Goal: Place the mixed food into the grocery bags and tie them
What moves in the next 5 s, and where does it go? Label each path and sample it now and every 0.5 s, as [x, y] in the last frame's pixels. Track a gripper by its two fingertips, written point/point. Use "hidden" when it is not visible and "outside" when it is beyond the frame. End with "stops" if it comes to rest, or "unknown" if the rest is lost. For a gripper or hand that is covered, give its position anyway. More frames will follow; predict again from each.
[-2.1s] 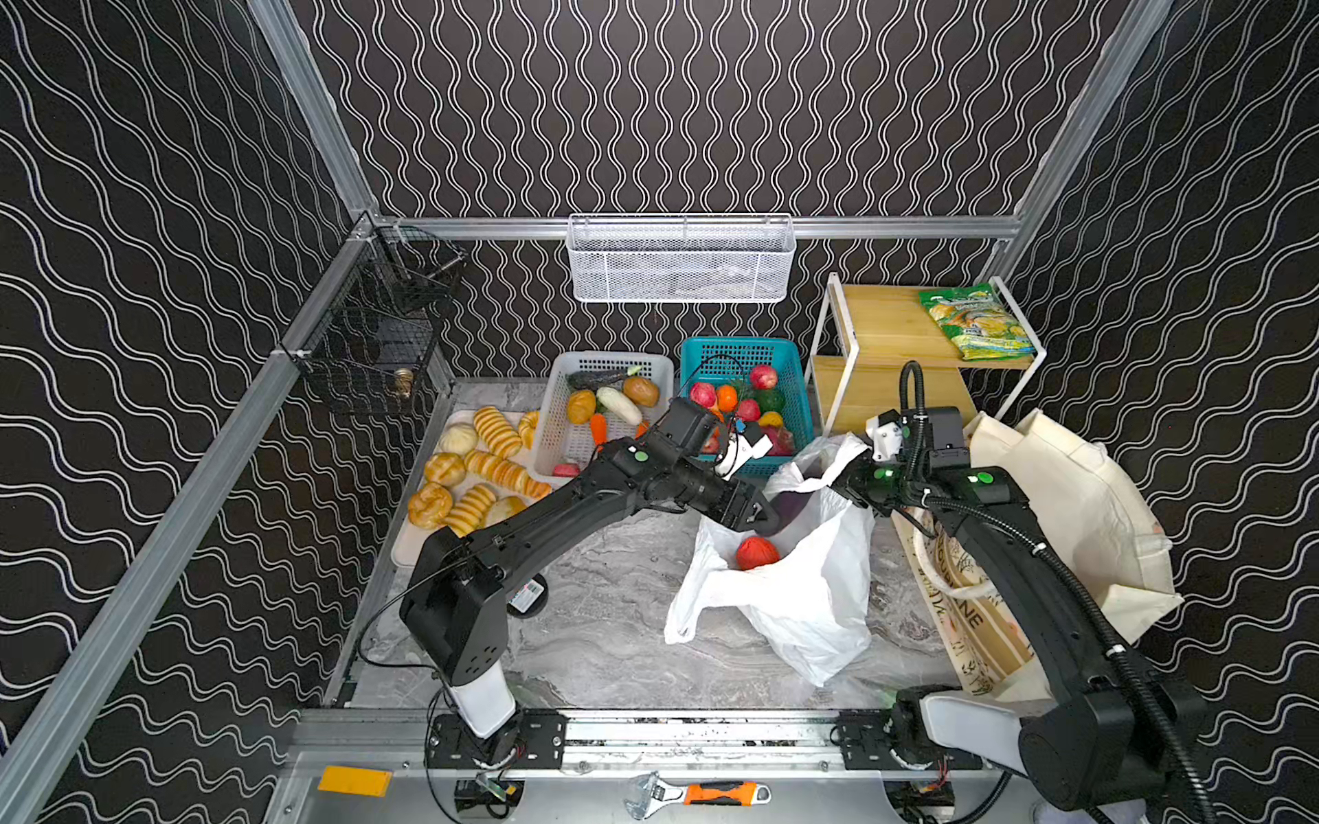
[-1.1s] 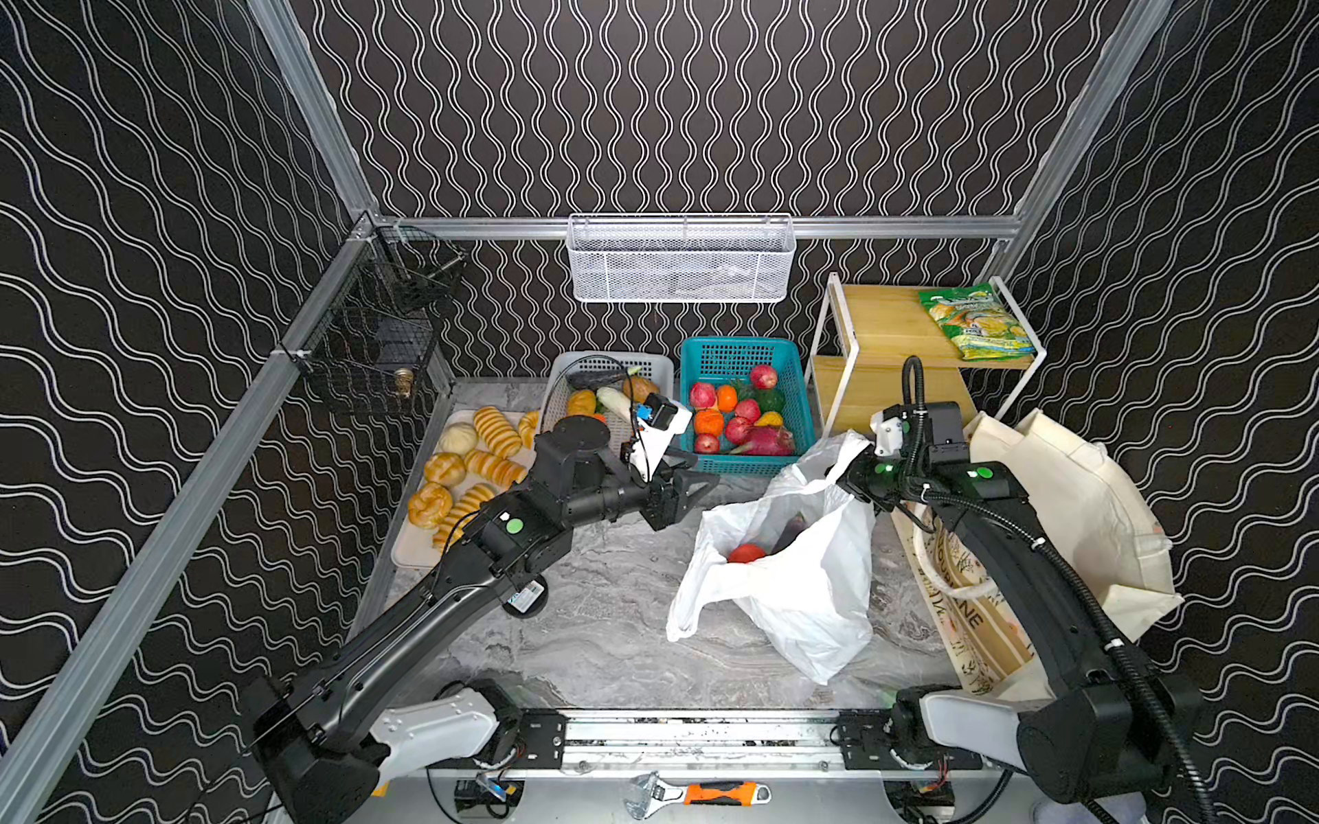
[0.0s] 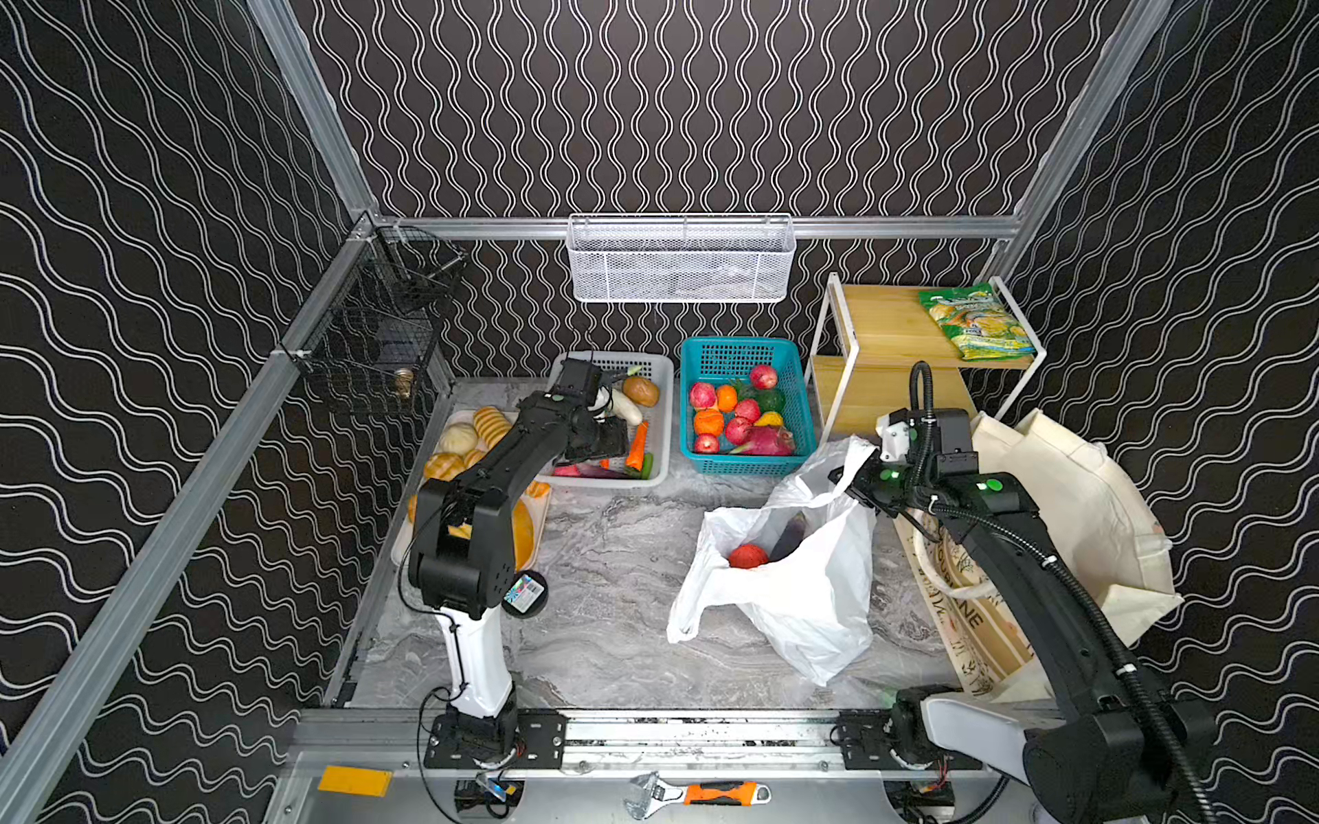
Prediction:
yellow-orange fruit: hidden hidden hidden hidden hidden [591, 387] [622, 414] [728, 523] [763, 549] [804, 534] [798, 527]
robot's left gripper: [597, 451]/[628, 447] [583, 451]/[615, 451] [565, 415]/[597, 407] [561, 406]/[591, 400] [570, 408]/[588, 403] [576, 399]/[596, 394] [609, 427]/[627, 421] [709, 519]/[722, 529] [744, 542]/[755, 557] [781, 524]/[800, 544] [778, 521]/[799, 565]

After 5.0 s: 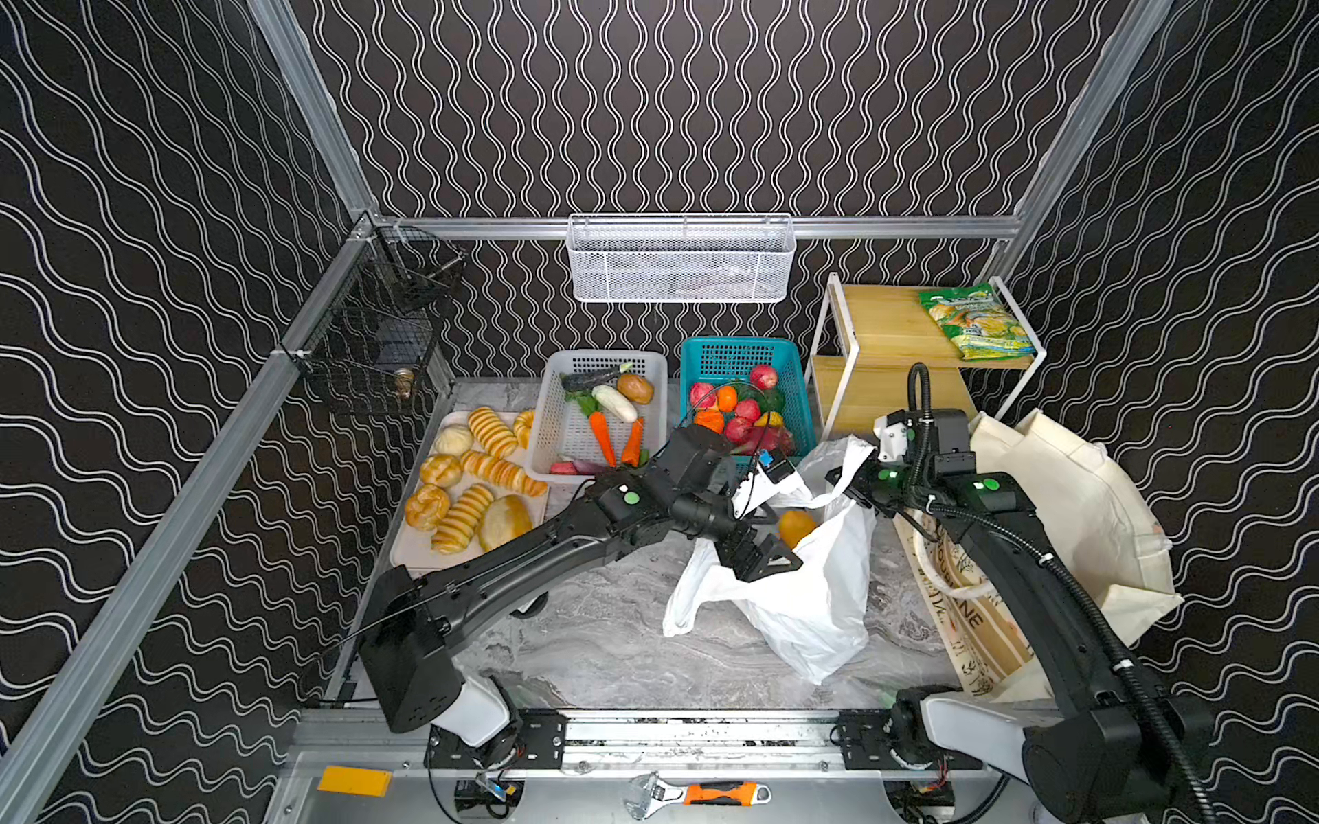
white plastic bag: [791, 566] [787, 564] [787, 564] [786, 564] [785, 564] [783, 568] [754, 567] [694, 547] [684, 539] [683, 527] [697, 527]
purple eggplant: hidden hidden hidden hidden [777, 557] [776, 571] [753, 597] [704, 599] hidden hidden hidden
yellow-orange fruit: [798, 527] [804, 525] hidden hidden [783, 514] [764, 525] [706, 538] [663, 539] hidden hidden hidden
red tomato: hidden [744, 554] [744, 554] [744, 571] [745, 585] [755, 599] [759, 621] hidden hidden hidden hidden
green cabbage: hidden hidden hidden hidden hidden hidden [760, 575] [706, 567] [701, 565] hidden hidden
robot's left gripper: [778, 521]/[799, 565] [786, 481]/[803, 539] [830, 480]/[840, 533] [819, 494]/[820, 497] [763, 441]/[764, 442] [759, 431]/[760, 432] [696, 442]/[697, 443] [629, 432]/[631, 432] [641, 411]/[642, 411] [619, 428]/[620, 429] [608, 451]/[610, 451]
robot's right gripper: [828, 476]/[828, 476] [828, 473]/[829, 474] [829, 476]/[829, 476] [829, 474]/[833, 477] [841, 470]/[863, 473] [802, 506]/[829, 508] [783, 472]/[796, 473] [787, 486]/[813, 492] [714, 613]/[746, 609] [744, 544]/[745, 544] [745, 474]/[746, 475]

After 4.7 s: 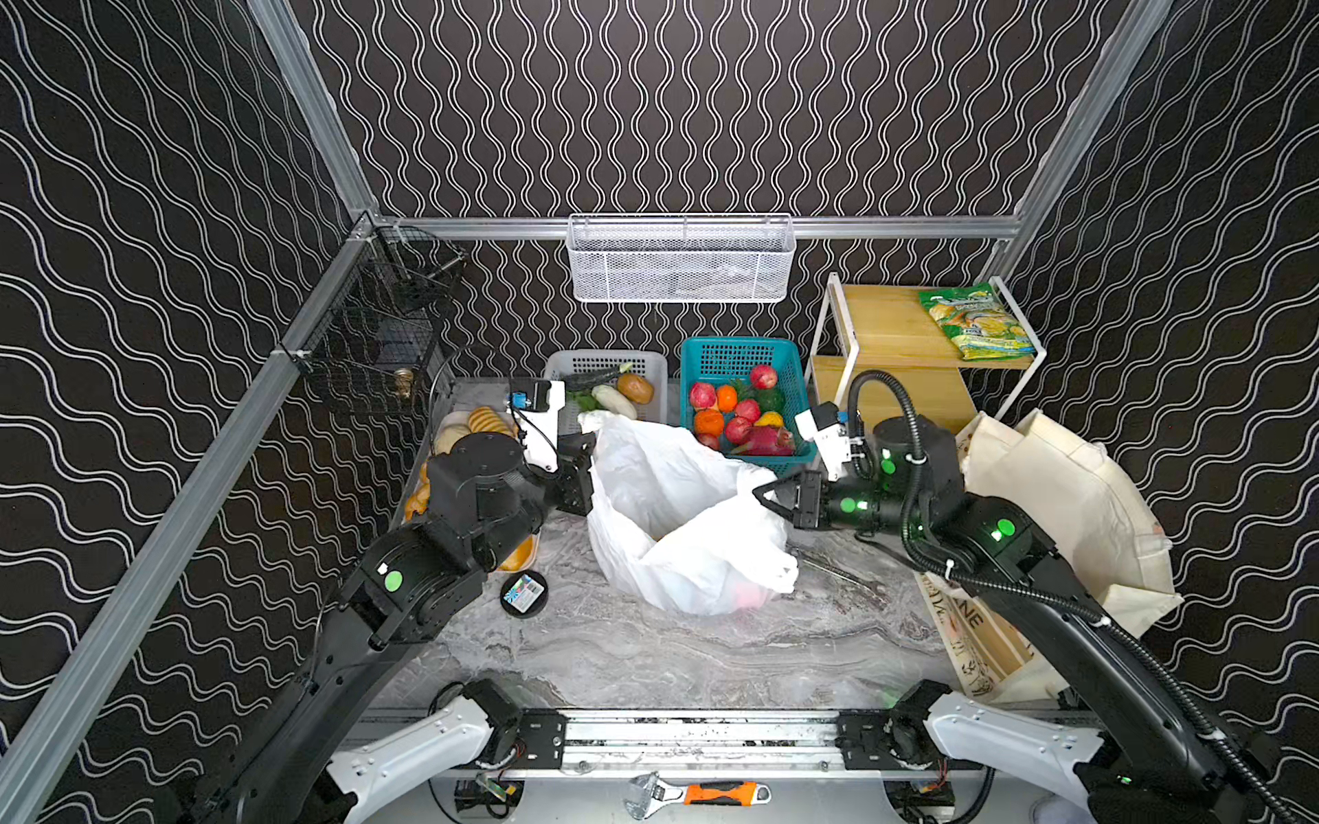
white plastic bag: [684, 521] [705, 531] [717, 540] [719, 540] [713, 535] [696, 531] [696, 540] [701, 541] [705, 541] [705, 540] [690, 542]
green cabbage: hidden hidden [725, 569] [724, 569] hidden hidden [699, 558] stops
robot's left gripper: [594, 436]/[595, 437] [626, 458]/[627, 459] [658, 430]/[659, 431] [662, 427]/[663, 427] [632, 423]/[634, 424] [575, 438]/[582, 439] [558, 389]/[619, 413] [751, 456]/[771, 494] [803, 445]/[817, 477] [802, 450]/[803, 453] [776, 465]/[777, 466]
robot's right gripper: [754, 494]/[754, 494] [755, 474]/[765, 477] [804, 508]/[833, 517] [811, 571]/[844, 581] [840, 530]/[841, 530] [826, 456]/[826, 456] [795, 445]/[795, 444] [796, 425]/[796, 425] [799, 420]/[801, 419] [819, 445]/[843, 430] [797, 487]/[833, 451]

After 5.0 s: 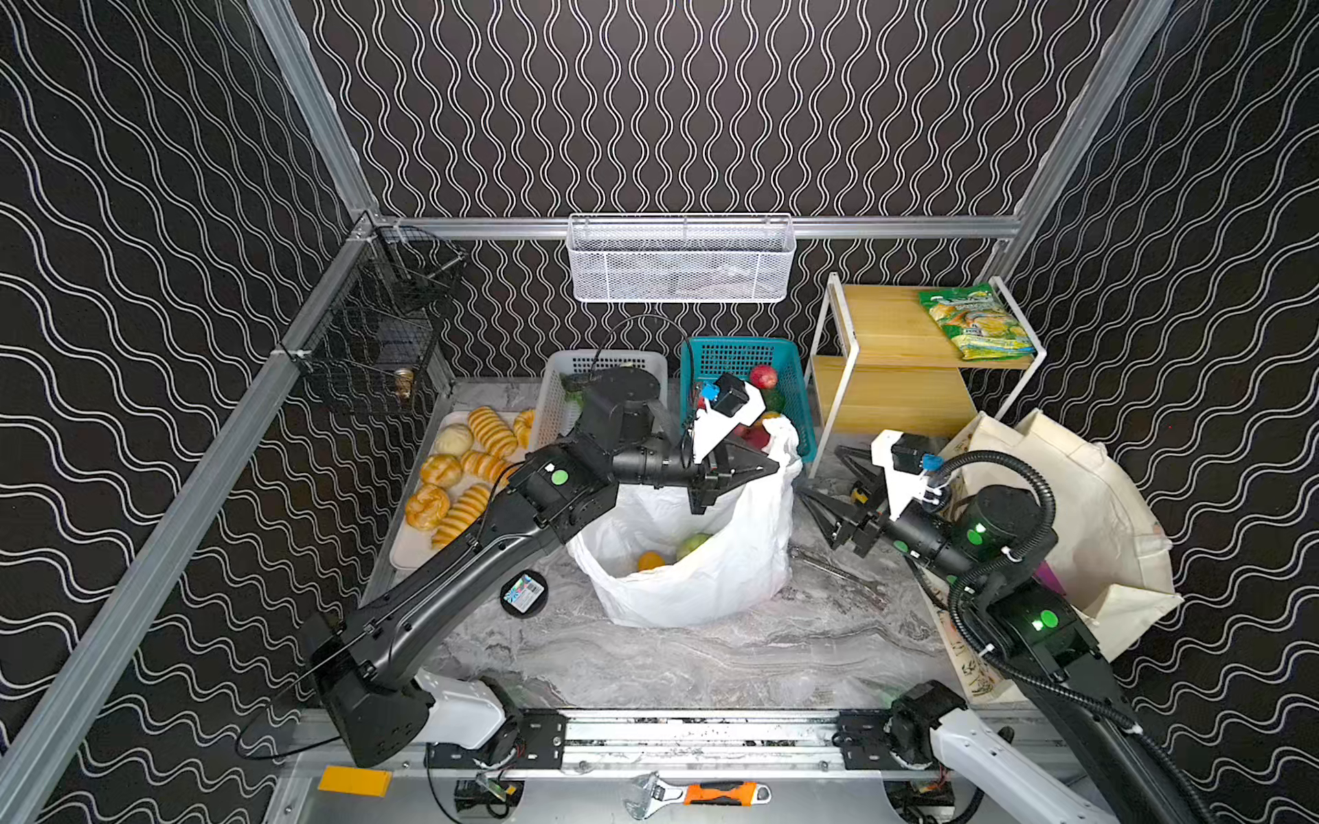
robot's left gripper: [776, 465]/[777, 466] [769, 477]/[769, 479] [765, 465]/[765, 466] [766, 453]/[767, 454] [761, 446]/[761, 447] [757, 452]/[758, 453] [763, 452]/[764, 454] [760, 439]/[767, 455] [760, 412]/[779, 435] [764, 415]/[765, 416] [761, 423]/[762, 424]
robot's right gripper: [797, 487]/[833, 451] [758, 484]/[787, 435] [746, 506]/[747, 456] [750, 504]/[747, 455] [751, 496]/[756, 448] [763, 481]/[785, 441] [743, 487]/[751, 452] [748, 468]/[748, 467] [754, 469]/[754, 468] [757, 473]/[759, 469] [764, 486]/[777, 443]

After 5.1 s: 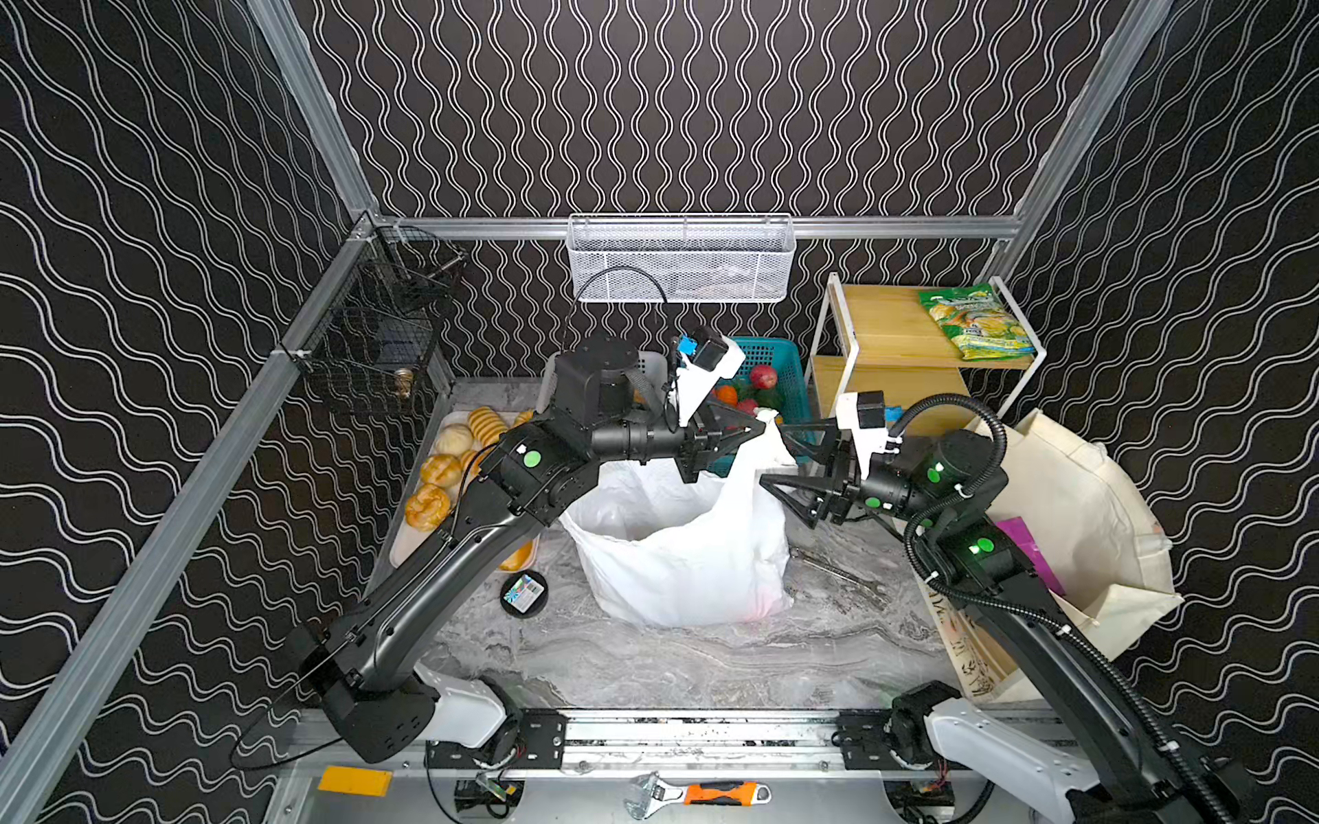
robot's left gripper: [762, 425]/[763, 426] [765, 432]/[766, 433] [756, 421]/[757, 422] [745, 403]/[767, 428] [744, 425]/[755, 437] [742, 423]/[743, 423] [743, 408]/[744, 409] [744, 406]/[745, 406] [743, 405]/[744, 405] [713, 396]/[747, 412] [583, 408]/[631, 431]
robot's right gripper: [762, 476]/[776, 431] [745, 469]/[746, 421] [709, 454]/[715, 445] [722, 461]/[722, 460] [721, 465]/[721, 465] [720, 472]/[730, 460] [735, 459]/[739, 455] [718, 463]/[732, 448] [717, 458]/[729, 451] [733, 452]/[734, 452] [733, 452]/[734, 451]

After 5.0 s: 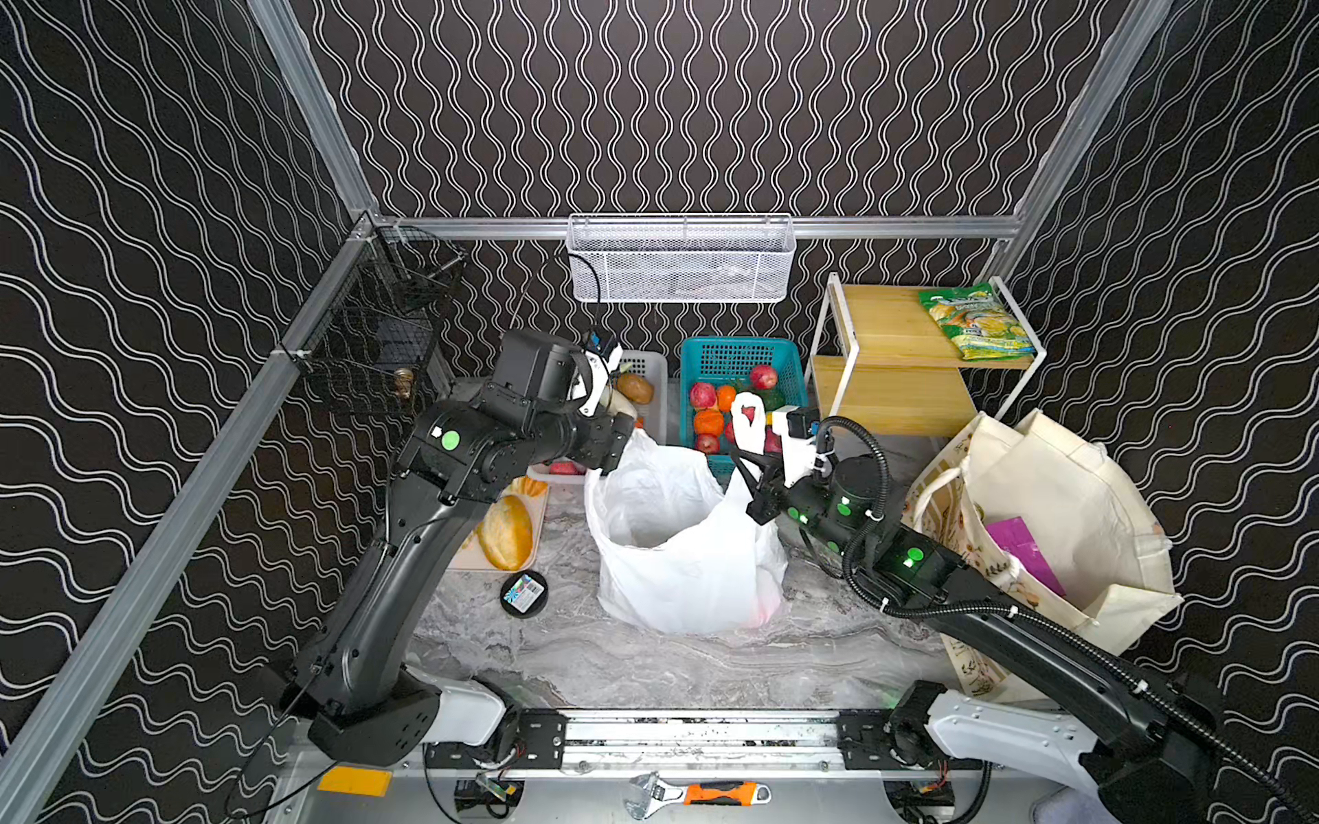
white plastic bag: [686, 540] [689, 540] [690, 540] [692, 539] [689, 535] [687, 541] [704, 571] [706, 578] stops
green cabbage: hidden hidden hidden hidden hidden [691, 563] [711, 580] [716, 583] stops
robot's left gripper: [583, 408]/[631, 431] [586, 426]/[636, 453] [603, 445]/[629, 464] [626, 441]/[648, 457] [638, 441]/[639, 442] [646, 435]/[647, 437] [708, 485]/[708, 487] [729, 481]/[729, 483] [746, 487]/[747, 489] [756, 494]/[756, 496] [764, 500]/[764, 502]
robot's right gripper: [733, 452]/[734, 451] [727, 452]/[727, 452] [722, 453]/[723, 452] [723, 453]/[723, 453] [715, 448]/[715, 448] [704, 461]/[705, 461] [684, 494]/[684, 494] [699, 513]/[702, 502] [713, 529]/[717, 493] [709, 537]/[708, 499] [709, 527]/[707, 505]

